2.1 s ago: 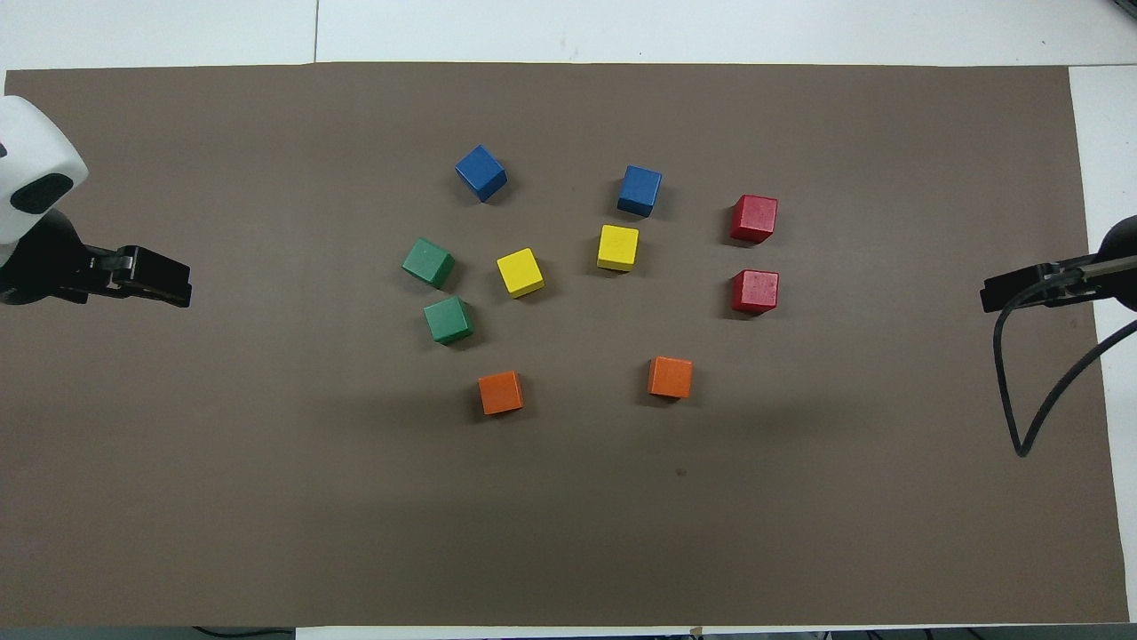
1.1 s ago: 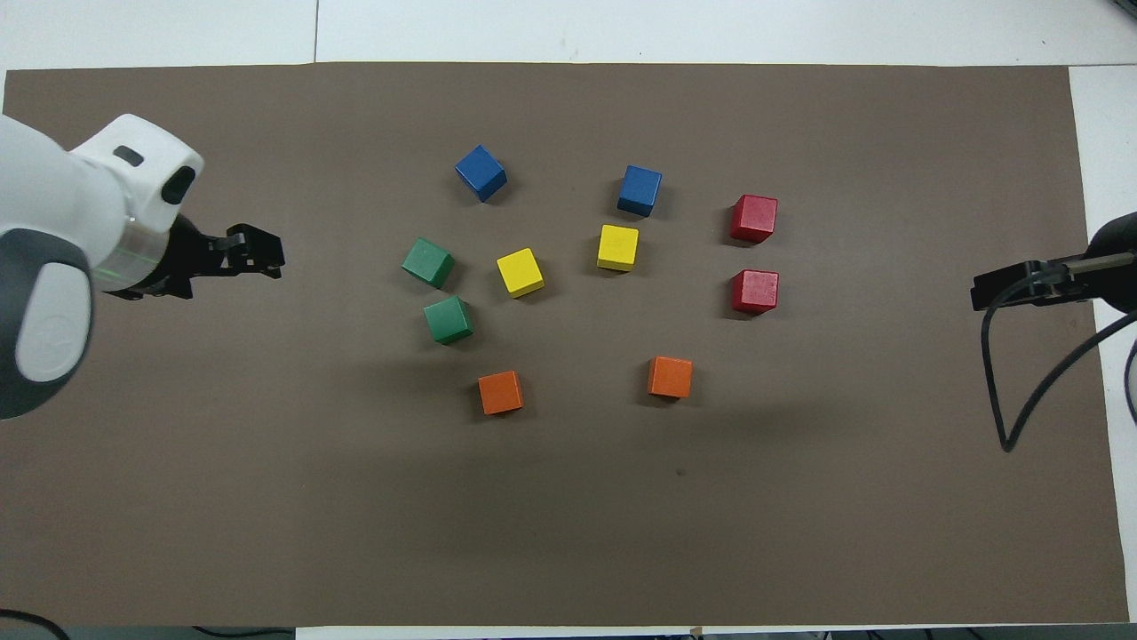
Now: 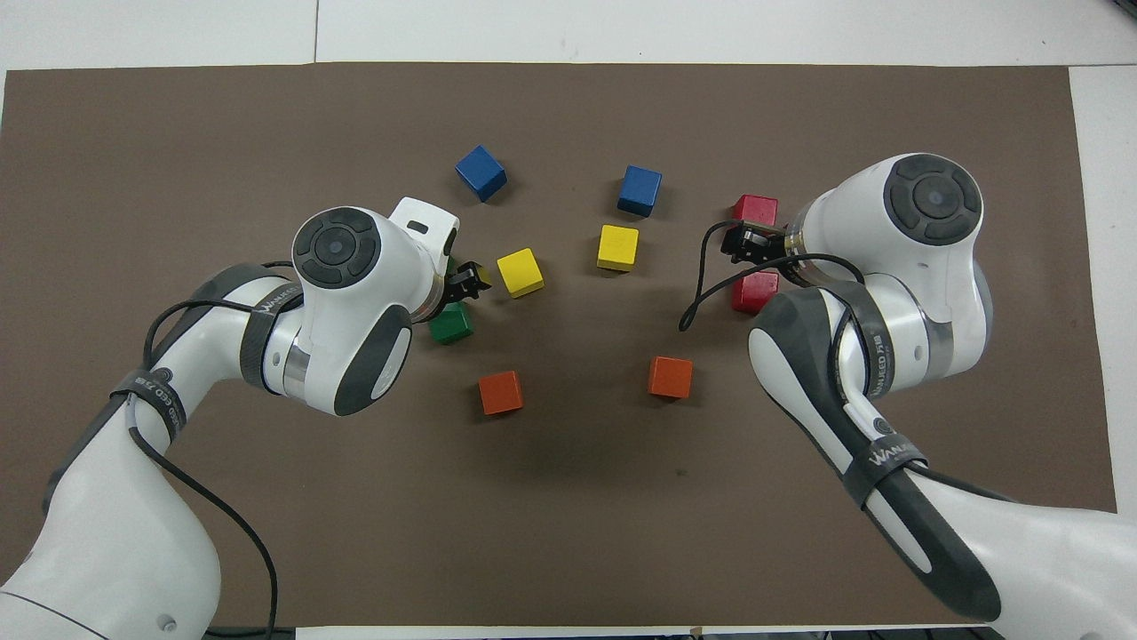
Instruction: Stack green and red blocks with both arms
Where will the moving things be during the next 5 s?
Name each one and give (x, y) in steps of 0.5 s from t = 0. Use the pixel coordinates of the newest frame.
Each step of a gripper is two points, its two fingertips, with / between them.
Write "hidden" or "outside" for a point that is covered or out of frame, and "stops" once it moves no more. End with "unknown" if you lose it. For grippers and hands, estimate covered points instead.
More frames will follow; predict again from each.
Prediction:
green block: (448, 320) (448, 320) (452, 322) (357, 320) (217, 304) (220, 293) (221, 294) (226, 299) (226, 299) (226, 299) hidden
red block: (755, 292) (755, 292) (755, 292) (750, 292) (782, 286) (922, 291) (935, 300) stops
robot's left gripper: (469, 288)/(411, 313) (469, 299)/(413, 323) (467, 310)/(437, 327) (379, 309)/(342, 322) (241, 300)/(202, 302) (235, 286)/(198, 288) (242, 290)/(206, 292) (250, 296)/(203, 300) (271, 228)/(202, 252) (387, 204)/(354, 262) (418, 214)/(387, 271)
robot's right gripper: (803, 278)/(739, 256) (791, 276)/(728, 261) (782, 280)/(724, 271) (768, 283)/(733, 277) (803, 280)/(766, 279) (962, 275)/(923, 276) (946, 288)/(910, 288) (958, 289)/(903, 285) (967, 241)/(895, 242) (829, 209)/(762, 197) (789, 192)/(727, 177)

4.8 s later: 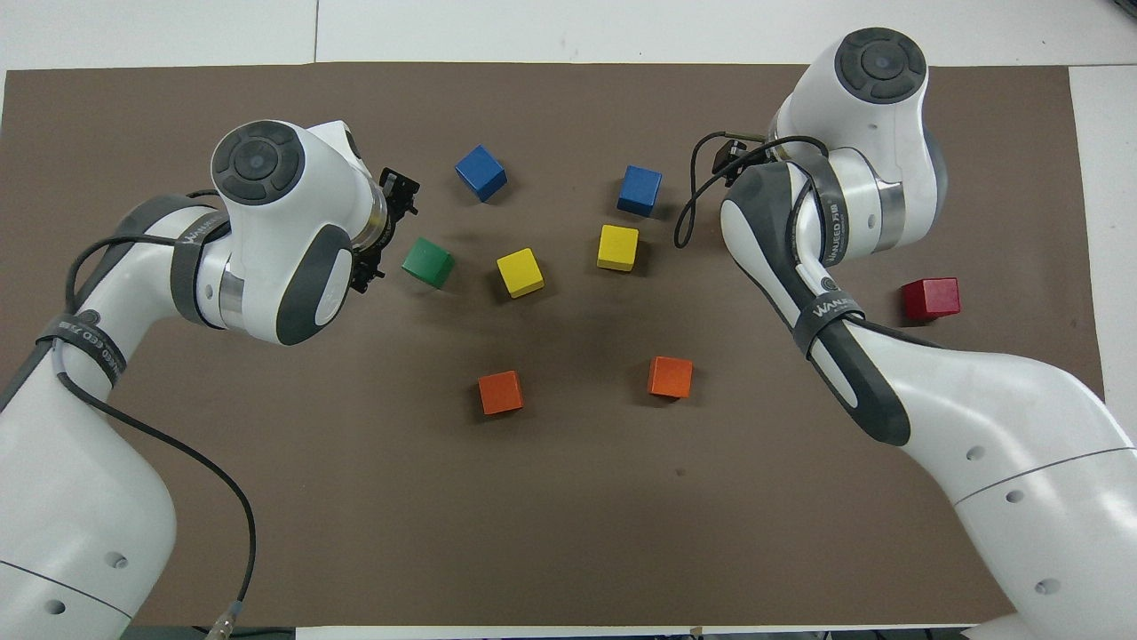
green block: (428, 261) (428, 264) (426, 268) (330, 289) (223, 301) (195, 297) stops
robot's left gripper: (406, 208)/(376, 267) (437, 231)/(404, 284) (434, 246)/(417, 277) (360, 263)/(329, 285) (224, 304)/(181, 307) (221, 291)/(181, 291) (218, 289)/(179, 288) (221, 290)/(181, 289) (230, 297)/(163, 294) (147, 306)/(60, 304) (160, 326)/(72, 322)
robot's right gripper: (796, 194)/(733, 179) (782, 208)/(723, 194) (769, 224)/(733, 216) (790, 226)/(754, 222) (949, 267)/(909, 266) (959, 282)/(921, 280) (958, 283)/(921, 281) (973, 283)/(915, 281) (1011, 242)/(931, 246) (1032, 290)/(942, 301) (1040, 292)/(948, 303)

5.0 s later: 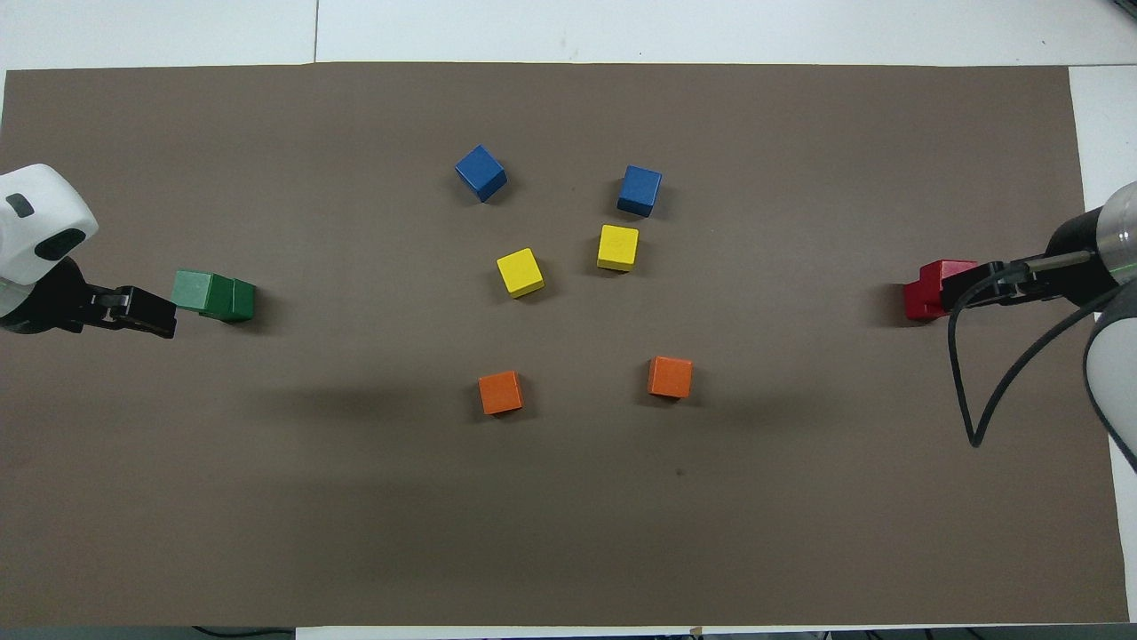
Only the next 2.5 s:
robot's left gripper: (163, 326)/(76, 322) (163, 324)/(77, 322) (178, 321)/(91, 315) (182, 317)/(94, 310) stops
robot's right gripper: (1041, 289)/(950, 299) (1062, 279)/(967, 289) stops

